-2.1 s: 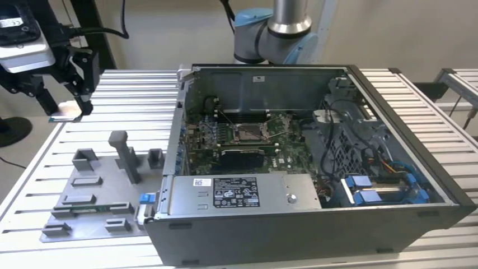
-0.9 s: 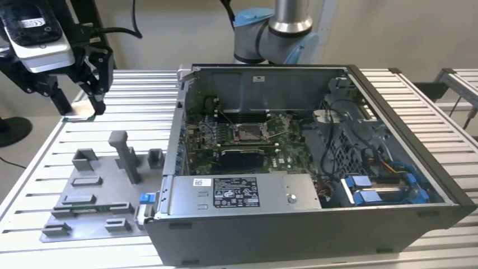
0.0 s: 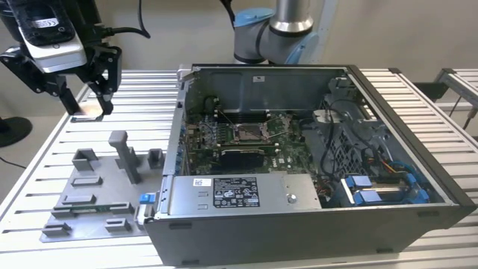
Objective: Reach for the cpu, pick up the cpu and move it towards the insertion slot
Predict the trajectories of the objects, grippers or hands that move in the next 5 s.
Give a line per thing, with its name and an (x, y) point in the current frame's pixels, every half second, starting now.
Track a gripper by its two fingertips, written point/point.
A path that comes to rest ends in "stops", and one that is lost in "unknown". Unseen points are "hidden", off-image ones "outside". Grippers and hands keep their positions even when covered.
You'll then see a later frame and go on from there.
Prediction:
square CPU chip: (88, 111) (93, 110) (98, 110) (103, 110) (108, 110) (112, 110) (116, 109) (121, 109) (126, 109) (132, 109) (137, 109)
gripper: (95, 113)/(95, 113) (100, 113)/(100, 113) (105, 113)/(105, 113) (109, 113)/(109, 113) (114, 113)/(114, 113) (118, 113)/(118, 113) (122, 113)/(122, 113) (126, 113)/(126, 113) (132, 113)/(132, 113) (138, 113)/(138, 113) (143, 113)/(143, 113)

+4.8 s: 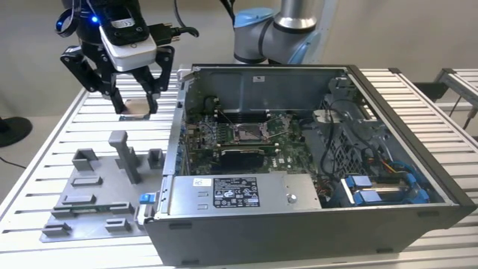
square CPU chip: (135, 109) (140, 109) (145, 108) (150, 108) (155, 108) (160, 108) (165, 108) (170, 108) (174, 108) (179, 107) (185, 107)
gripper: (141, 113)/(141, 113) (146, 113)/(146, 113) (151, 113)/(151, 113) (156, 113)/(156, 113) (160, 113)/(160, 113) (165, 113)/(165, 113) (170, 113)/(170, 113) (174, 114)/(174, 114) (178, 114)/(178, 114) (183, 114)/(183, 114) (188, 114)/(188, 114)

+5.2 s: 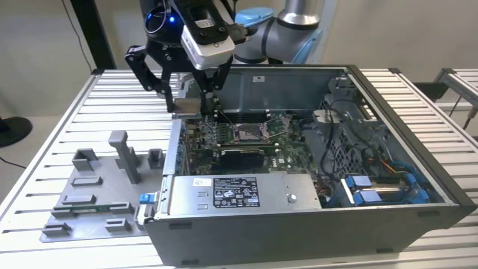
square CPU chip: (187, 107) (194, 107) (201, 107) (208, 107) (214, 106) (219, 106) (224, 106) (231, 106) (238, 106) (252, 105) (260, 105)
gripper: (191, 114)/(191, 114) (198, 114)/(198, 114) (205, 114)/(205, 114) (211, 114)/(211, 114) (217, 114)/(217, 114) (222, 114)/(222, 114) (228, 114)/(228, 114) (234, 114)/(234, 114) (242, 114)/(242, 114) (252, 114)/(252, 114) (260, 114)/(260, 114)

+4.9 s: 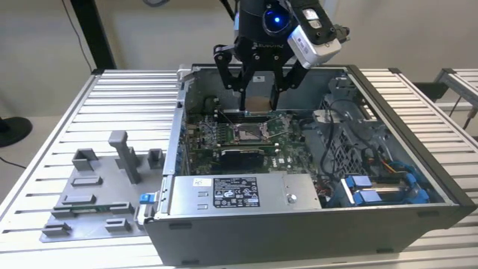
square CPU chip: (258, 105) (267, 105) (270, 105) (272, 105) (273, 105) (274, 105) (274, 105) (273, 103) (272, 101) (271, 99) (270, 96)
gripper: (259, 114)/(259, 114) (265, 114)/(265, 114) (271, 114)/(271, 114) (272, 114)/(272, 114) (272, 114)/(272, 114) (273, 114)/(273, 114) (273, 114)/(273, 114) (273, 113)/(273, 113) (272, 110)/(272, 110) (271, 108)/(271, 108) (270, 105)/(270, 105)

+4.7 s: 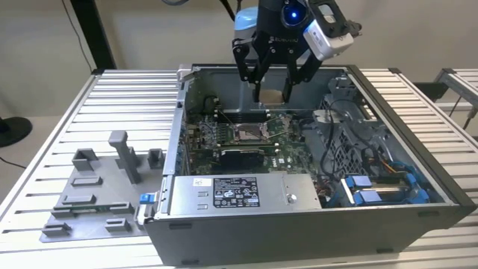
square CPU chip: (271, 98) (270, 95) (270, 93) (269, 91) (269, 90) (268, 88) (268, 86) (267, 85) (267, 83) (266, 81) (266, 79)
gripper: (271, 107)/(271, 107) (270, 104)/(270, 104) (269, 102)/(269, 102) (269, 99)/(269, 99) (268, 97)/(268, 97) (268, 95)/(268, 95) (267, 94)/(267, 94) (267, 92)/(267, 92) (266, 90)/(266, 90) stops

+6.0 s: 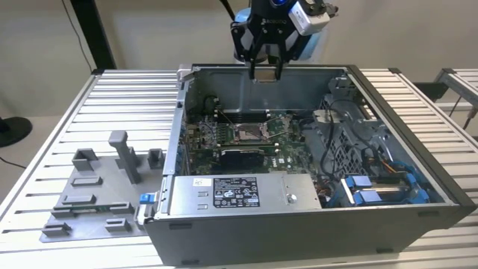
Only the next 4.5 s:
square CPU chip: (264, 75) (264, 74) (263, 72) (263, 71) (262, 69) (262, 68) (261, 67) stops
gripper: (265, 82)/(265, 82) (264, 80)/(264, 80) (263, 78)/(263, 78) (263, 76)/(263, 76) (262, 75)/(262, 75) (262, 73)/(262, 73) (261, 72)/(261, 72) stops

